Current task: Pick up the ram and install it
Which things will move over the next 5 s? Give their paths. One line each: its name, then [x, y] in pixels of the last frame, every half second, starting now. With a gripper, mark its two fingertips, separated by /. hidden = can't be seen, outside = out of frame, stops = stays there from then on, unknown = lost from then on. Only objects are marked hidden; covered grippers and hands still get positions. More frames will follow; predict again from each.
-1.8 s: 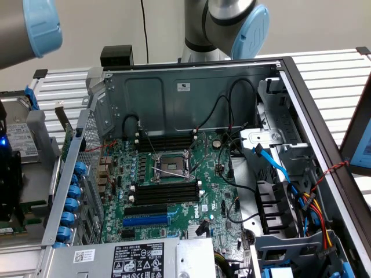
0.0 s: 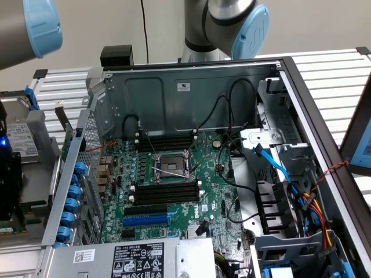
green RAM stick: [10, 226] [10, 226] [10, 226] [10, 226] [9, 223] [7, 217] [5, 210] [3, 200] [2, 189] [1, 177] [1, 165]
black robot gripper: [21, 224]/[21, 220] [21, 224]/[21, 220] [21, 224]/[21, 220] [21, 223]/[21, 219] [19, 220]/[19, 216] [16, 214]/[16, 210] [12, 207]/[12, 203] [7, 198]/[7, 194] outside outside outside

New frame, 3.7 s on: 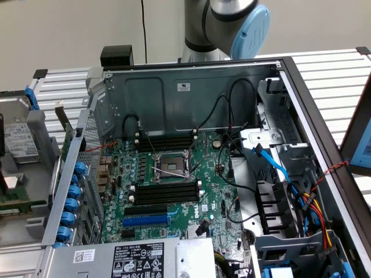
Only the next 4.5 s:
green RAM stick: [2, 196] [2, 184] [1, 172] [1, 161] [1, 153] hidden hidden hidden hidden hidden

